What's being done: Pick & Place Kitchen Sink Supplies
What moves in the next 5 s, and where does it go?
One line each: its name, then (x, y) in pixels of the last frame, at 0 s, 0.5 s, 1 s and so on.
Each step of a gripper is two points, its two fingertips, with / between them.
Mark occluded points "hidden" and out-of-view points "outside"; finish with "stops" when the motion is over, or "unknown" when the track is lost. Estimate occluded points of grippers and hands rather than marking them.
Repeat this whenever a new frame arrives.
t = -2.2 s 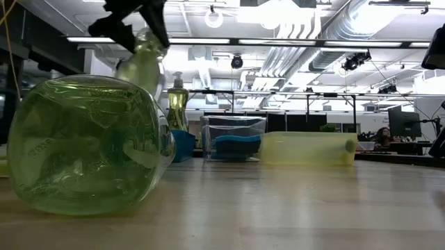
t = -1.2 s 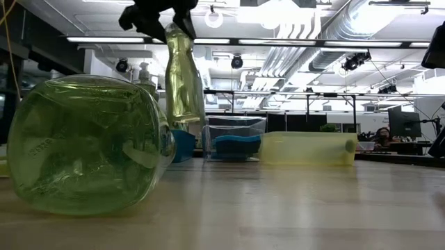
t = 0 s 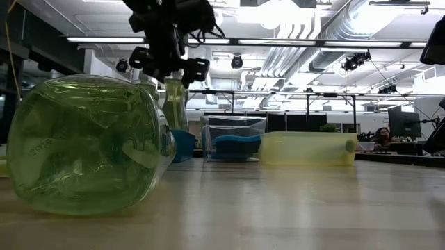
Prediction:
robot's left gripper: (167, 81)/(186, 85) (165, 83)/(189, 88) (166, 84)/(189, 88) (163, 64)/(185, 64) (168, 38)/(188, 23) (147, 43)/(168, 21) (85, 80)/(95, 75) (83, 119)/(65, 126) (90, 132)/(71, 143) (93, 140)/(77, 151) (90, 144)/(80, 149)
robot's right gripper: (434, 141)/(424, 148) (434, 141)/(424, 148) (440, 144)/(429, 151) (444, 146)/(432, 153) (444, 146)/(433, 153) (443, 145)/(432, 153) (441, 144)/(430, 152) (440, 144)/(429, 151) stops

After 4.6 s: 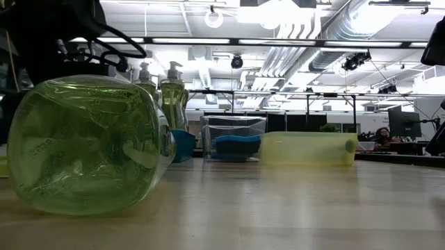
robot's left gripper: (95, 140)/(79, 150) (91, 144)/(82, 148) (93, 150)/(86, 154) (95, 153)/(92, 156) (99, 148)/(99, 148) (106, 141)/(104, 143) (105, 140)/(90, 149) (98, 146)/(83, 154) (92, 157)/(77, 166) (88, 160)/(86, 162) (93, 142)/(91, 143)
robot's right gripper: (438, 143)/(427, 150) (438, 143)/(427, 150) (438, 142)/(427, 150) (439, 143)/(427, 150) (440, 143)/(429, 151) (440, 143)/(429, 151) (437, 142)/(426, 149) (440, 143)/(427, 150) (436, 140)/(425, 148) (436, 139)/(425, 148) outside/(435, 169)

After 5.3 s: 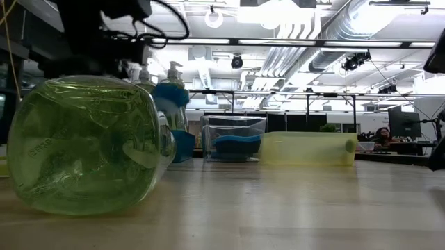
blue dish brush: (133, 118) (149, 78) (172, 36) (219, 31) (268, 24) (300, 18) (306, 20) (307, 29) (312, 50) (320, 73) (311, 98)
robot's left gripper: (114, 123)/(112, 124) (131, 97)/(129, 97) (185, 34)/(186, 32) (230, 7)/(231, 5) outside outside outside outside (256, 18)/(273, 16) (252, 75)/(265, 76) (269, 94)/(278, 91)
robot's right gripper: outside/(428, 166) (442, 150)/(420, 157) (440, 116)/(410, 135) (425, 25)/(377, 68) (329, 28)/(314, 52) (285, 46)/(286, 63) (288, 53)/(288, 63) (292, 65)/(292, 71) (317, 92)/(319, 95) (341, 107)/(343, 109) (329, 130)/(331, 130)

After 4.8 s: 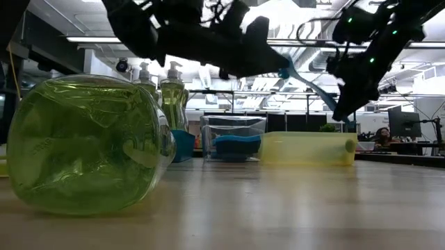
blue dish brush: (314, 89) (306, 112) (313, 117) (310, 138) (310, 138) (310, 138) (310, 138) (312, 134) (319, 124) stops
yellow plastic bin: (308, 149) (315, 149) (320, 149) stops
robot's left gripper: (277, 68)/(286, 63) (261, 89)/(272, 88) (258, 96)/(269, 96) (258, 96)/(269, 96) (258, 98)/(268, 98) (260, 99)/(270, 99) (258, 102)/(268, 102) stops
robot's right gripper: (334, 120)/(336, 121) (333, 139)/(335, 138) (346, 136)/(347, 136) (347, 136)/(349, 136) (341, 120)/(343, 119) (311, 111)/(312, 111) (313, 142)/(313, 136) (315, 142)/(315, 140) (321, 129)/(322, 127) (326, 133)/(327, 131) (321, 133)/(322, 132)

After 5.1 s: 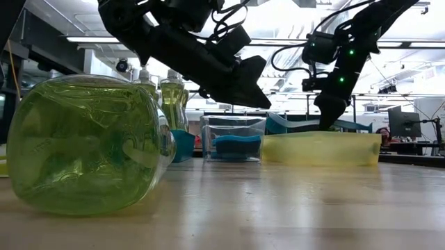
blue dish brush: (318, 126) (318, 131) stops
robot's left gripper: (257, 104)/(268, 104) (257, 104)/(268, 104) (257, 104)/(267, 105) (257, 105)/(267, 105) (262, 105)/(272, 103) (266, 83)/(277, 67) (228, 60)/(244, 43) (177, 87)/(205, 70) (160, 105)/(192, 92) (158, 104)/(191, 91) (165, 106)/(195, 94)
robot's right gripper: (320, 133)/(321, 132) (322, 143)/(323, 142) (321, 146)/(322, 144) (317, 124)/(324, 120) (331, 57)/(335, 70) (357, 23)/(352, 47) (390, 13)/(373, 44) (411, 51)/(386, 78) (419, 94)/(393, 112) (429, 99)/(400, 117) (432, 98)/(403, 117)

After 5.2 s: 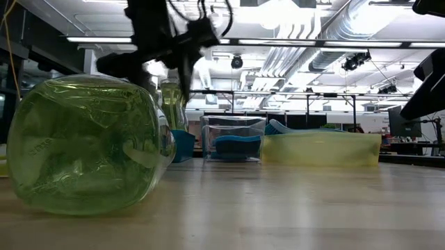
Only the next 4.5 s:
green soap bottle: (91, 145) (91, 145) (91, 145) (94, 145) (104, 145) (109, 144) (102, 144) (100, 144) (91, 144) (74, 144)
robot's left gripper: (157, 111)/(188, 101) (139, 121)/(182, 110) (131, 147)/(185, 141) (125, 171)/(182, 169) (129, 171)/(165, 171) (125, 171)/(159, 172) (109, 169)/(170, 171) (114, 170)/(167, 172) (124, 171)/(169, 171) (125, 171)/(169, 171)
robot's right gripper: (434, 98)/(404, 117) (432, 98)/(403, 117) (436, 113)/(406, 127) (435, 129)/(405, 139) (433, 128)/(404, 138) (439, 130)/(408, 141) (440, 131)/(408, 141) (441, 130)/(409, 141) (441, 130)/(409, 141) (444, 129)/(411, 140)

